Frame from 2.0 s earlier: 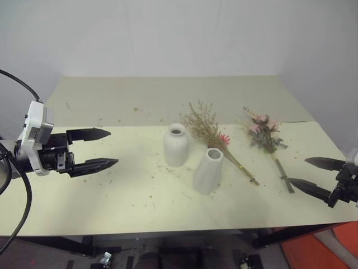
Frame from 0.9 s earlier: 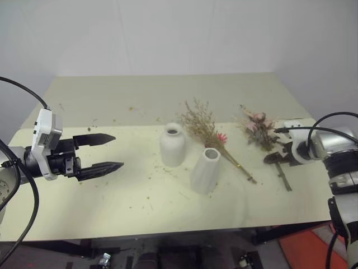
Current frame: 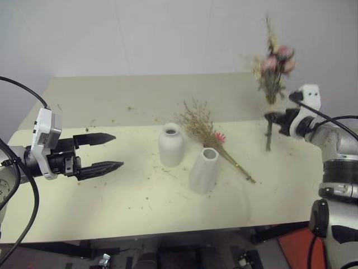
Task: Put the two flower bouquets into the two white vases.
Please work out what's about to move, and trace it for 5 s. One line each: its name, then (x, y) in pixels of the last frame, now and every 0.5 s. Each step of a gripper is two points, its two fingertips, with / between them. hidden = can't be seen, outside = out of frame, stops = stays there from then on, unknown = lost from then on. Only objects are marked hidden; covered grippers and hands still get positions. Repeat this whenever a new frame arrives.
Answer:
pink rose bouquet: (273, 75) (228, 34) (189, 31) (178, 31) (174, 22) (160, 30) (157, 45) (159, 64) (147, 67) stops
left gripper: (116, 137)/(124, 163) (117, 134)/(124, 160) (117, 134)/(125, 160) (117, 135)/(125, 160) (117, 135)/(125, 160) (117, 135)/(125, 161) (117, 136)/(125, 162) (117, 137)/(125, 162) (118, 136)/(126, 161) (121, 136)/(128, 161) (124, 136)/(130, 161)
right gripper: (268, 114)/(265, 116) (215, 75)/(212, 77) (182, 79)/(178, 81) (172, 80)/(168, 82) (169, 73)/(165, 75) (159, 80)/(155, 82) (160, 97)/(156, 99) (169, 98)/(154, 107) (173, 98)/(155, 109) (188, 92)/(169, 104) (213, 84)/(193, 94)

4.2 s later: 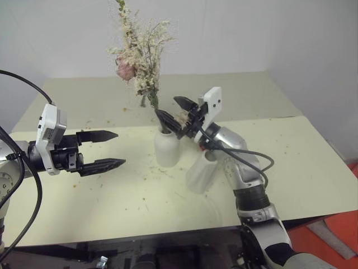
dried grass bouquet with magenta flower: (205, 133) (206, 134) (208, 134) (208, 134) (208, 134) (207, 133) (223, 96) (244, 50) (241, 42) (228, 58) (223, 74)
left gripper: (119, 135)/(126, 161) (122, 136)/(129, 161) (125, 137)/(131, 161) (128, 137)/(133, 162) (130, 137)/(135, 162) (128, 138)/(135, 163) (128, 136)/(133, 162) (128, 136)/(130, 163) (125, 137)/(127, 165) stops
right gripper: (173, 98)/(155, 109) (198, 89)/(179, 100) (223, 80)/(203, 91) (239, 129)/(226, 144) (224, 146)/(216, 160) (221, 147)/(217, 151) (228, 116)/(224, 119) (236, 78)/(233, 81) (229, 75)/(226, 77) (216, 95)/(213, 97) (212, 112)/(207, 115)

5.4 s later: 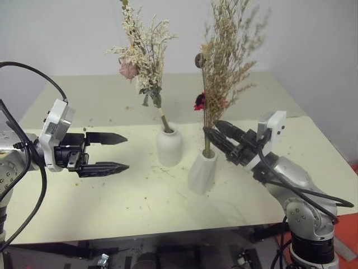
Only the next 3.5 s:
pink rose bouquet: (145, 67) (150, 67) (150, 67) (154, 66) (167, 65) (181, 70) (188, 80) (195, 90)
dried grass bouquet with magenta flower: (222, 81) (222, 81) (219, 80) (221, 79) (225, 77) (227, 84) (233, 100) (238, 117)
left gripper: (128, 140)/(129, 166) (131, 139)/(132, 165) (135, 125)/(142, 145) (146, 107)/(158, 122) (163, 95)/(176, 110) (162, 94)/(175, 114) (141, 106)/(152, 128) (120, 118)/(129, 142)
right gripper: (214, 122)/(203, 128) (226, 128)/(209, 145) (241, 128)/(226, 146) (248, 123)/(232, 141) (256, 122)/(241, 143) (262, 125)/(249, 147) (269, 130)/(257, 152) (276, 136)/(265, 156)

